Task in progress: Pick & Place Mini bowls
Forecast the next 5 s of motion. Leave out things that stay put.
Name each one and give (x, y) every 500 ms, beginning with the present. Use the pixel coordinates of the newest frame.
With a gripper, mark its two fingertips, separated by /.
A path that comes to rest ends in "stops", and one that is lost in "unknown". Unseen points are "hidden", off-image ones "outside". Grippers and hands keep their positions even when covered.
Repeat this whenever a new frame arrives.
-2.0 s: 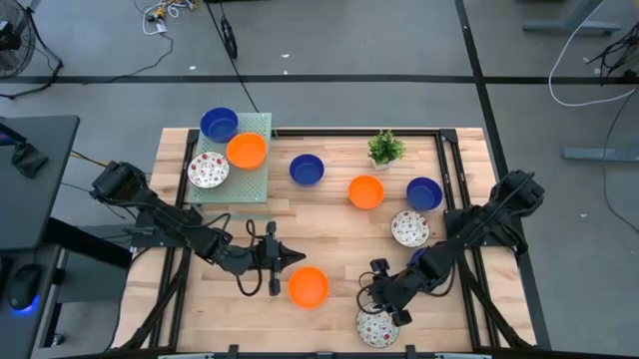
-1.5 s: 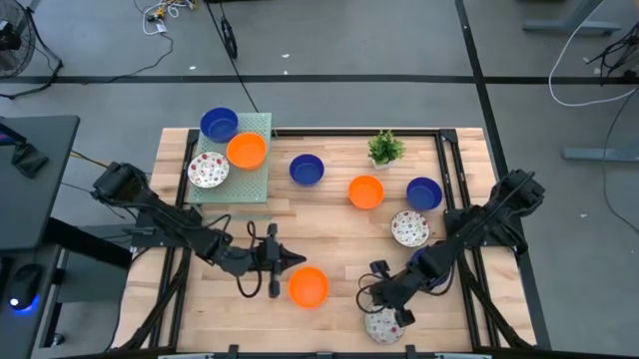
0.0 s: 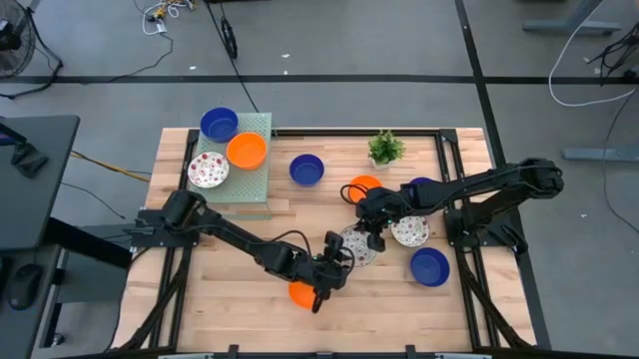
white patterned bowl: (357, 245) (357, 247) (358, 252) (358, 253) (351, 247) (327, 230) (253, 178) (224, 165) (217, 164) stops
robot's left gripper: (351, 257)/(349, 265) (349, 262)/(348, 264) (348, 260)/(345, 270) (347, 264)/(346, 267) (345, 275)/(345, 275) (335, 249)/(335, 250) (274, 179)/(274, 180) (235, 165)/(235, 165) (231, 169)/(232, 170) (232, 171)/(233, 171) (234, 176)/(234, 177)
robot's right gripper: (355, 231)/(355, 230) (354, 232)/(354, 231) (354, 237)/(354, 236) (351, 237)/(351, 236) (342, 235)/(341, 230) (366, 239)/(363, 229) (374, 254)/(372, 246) stops

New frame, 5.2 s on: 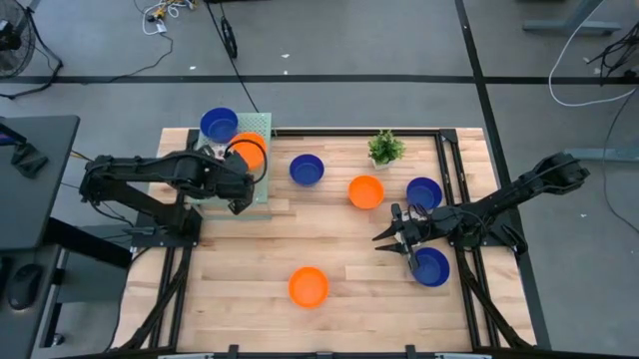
robot's left gripper: (234, 176)/(235, 176) (231, 176)/(232, 177) (222, 175)/(222, 176) (222, 175)/(222, 176) (224, 174)/(224, 174) (226, 176)/(227, 177) (224, 178)/(225, 179) (224, 179)/(225, 180) (222, 173)/(227, 178) (226, 176)/(226, 177) (222, 175)/(231, 184)

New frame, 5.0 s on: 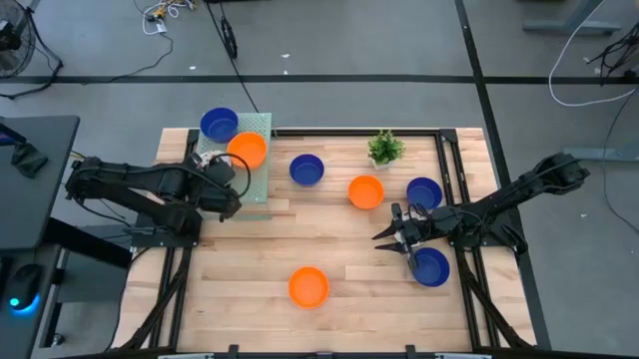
robot's left gripper: (222, 175)/(231, 184) (223, 172)/(223, 173) (224, 175)/(224, 175) (227, 179)/(227, 179) (223, 169)/(223, 169) (222, 177)/(222, 177) (224, 176)/(224, 176) (237, 176)/(238, 176) (324, 208)/(325, 209) (332, 187)/(333, 188) (319, 171)/(326, 178)

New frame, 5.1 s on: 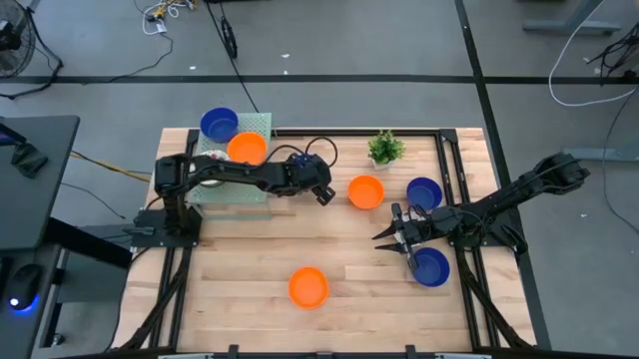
blue bowl: (307, 170) (307, 170) (309, 174) (317, 175) (310, 163) (274, 148) (238, 133) (224, 127) stops
robot's left gripper: (317, 171)/(325, 179) (316, 177)/(322, 183) (320, 184)/(320, 184) (333, 196)/(333, 196) (325, 174)/(325, 175) (267, 122)/(267, 122) (240, 122)/(241, 122) (240, 128)/(240, 128) (237, 126)/(240, 127) (241, 127)/(242, 127) (268, 150)/(268, 150)

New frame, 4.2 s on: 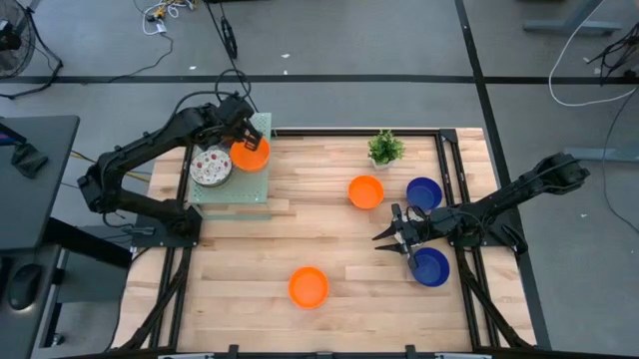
orange bowl: (309, 287) (309, 287) (309, 287) (309, 287) (309, 287) (309, 287) (316, 284) (293, 238) (271, 192) (249, 146) (251, 146)
robot's left gripper: (238, 125)/(242, 126) (241, 127)/(242, 127) (296, 183)/(296, 183) (328, 295)/(328, 296) (290, 271)/(296, 281) (297, 270)/(301, 275) (306, 269)/(306, 269) (294, 183)/(295, 183) (239, 135)/(239, 135) (232, 138)/(233, 138) (231, 137)/(236, 139)

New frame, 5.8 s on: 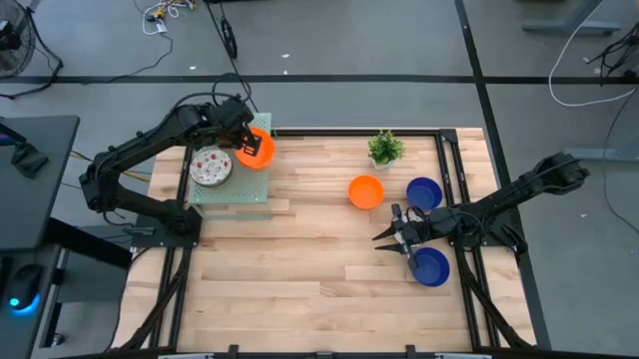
robot's left gripper: (238, 135)/(242, 136) (240, 134)/(247, 137) (243, 136)/(243, 136) (247, 137)/(247, 137) (249, 140)/(250, 141) (239, 141)/(240, 141) (232, 140)/(239, 144) (272, 139)/(279, 145) (336, 214)/(339, 221) (342, 255)/(343, 263) (331, 266)/(332, 274)
robot's right gripper: (375, 248)/(372, 240) (375, 248)/(373, 240) (375, 248)/(372, 240) (375, 248)/(373, 241) (375, 248)/(373, 240) (375, 248)/(373, 241) (375, 248)/(373, 241) (375, 248)/(372, 240) (374, 236)/(373, 229) (399, 242)/(399, 233) (400, 249)/(401, 236)

